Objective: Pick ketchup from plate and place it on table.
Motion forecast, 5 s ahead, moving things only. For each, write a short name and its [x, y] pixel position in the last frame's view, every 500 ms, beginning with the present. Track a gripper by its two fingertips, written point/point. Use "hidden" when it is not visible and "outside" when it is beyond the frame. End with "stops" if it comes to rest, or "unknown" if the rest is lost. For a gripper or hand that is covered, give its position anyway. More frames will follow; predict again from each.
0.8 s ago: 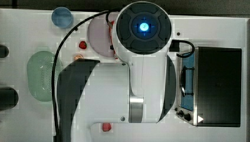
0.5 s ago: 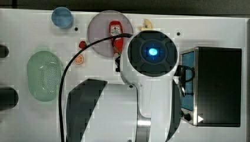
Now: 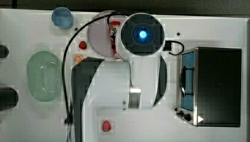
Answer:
red ketchup bottle: [117, 40] [117, 40] hidden hidden [117, 40] hidden hidden hidden [126, 46] hidden hidden
gripper: [139, 60]/[122, 43] [134, 51]/[118, 41] [126, 47]/[110, 43] [129, 46]/[113, 43] [129, 42]/[113, 40] [126, 41]/[114, 40] [127, 40]/[116, 39] [131, 41]/[118, 39] [135, 49]/[120, 47] [137, 77]/[124, 73] [141, 84]/[129, 80]

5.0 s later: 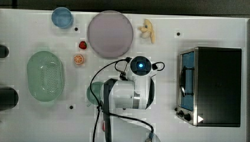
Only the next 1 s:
gripper: [141, 85]/[128, 80] [142, 83]/[126, 77] [146, 81]/[131, 68]

